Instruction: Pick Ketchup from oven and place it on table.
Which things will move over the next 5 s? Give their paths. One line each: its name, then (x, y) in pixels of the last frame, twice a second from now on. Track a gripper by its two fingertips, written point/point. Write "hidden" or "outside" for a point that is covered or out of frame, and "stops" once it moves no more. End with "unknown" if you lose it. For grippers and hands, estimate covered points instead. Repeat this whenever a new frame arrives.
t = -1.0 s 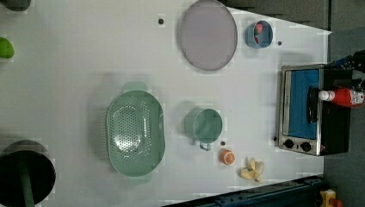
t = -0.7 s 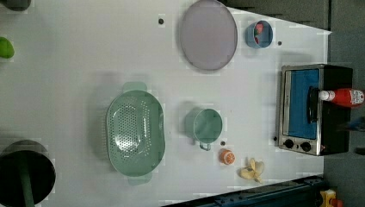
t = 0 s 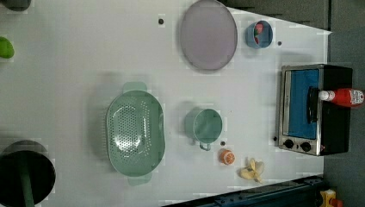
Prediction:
red ketchup bottle: (344, 97) (344, 97) (344, 97) (344, 97) (344, 97) (349, 93) (361, 87) (363, 80) (309, 81) (263, 99) (245, 107)
black robot gripper: outside outside outside (349, 89)/(351, 112) (349, 88)/(350, 109) outside outside outside (287, 70)/(308, 89) (252, 91)/(272, 104) (240, 99)/(255, 114)

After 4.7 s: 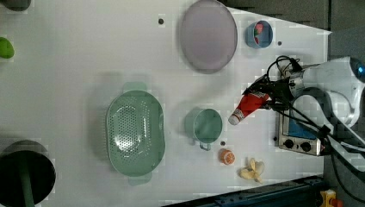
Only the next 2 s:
red ketchup bottle: (252, 102) (240, 110) (239, 112) (239, 114) (239, 116)
black robot gripper: (242, 94)/(259, 107) (238, 102)/(252, 120) outside outside outside

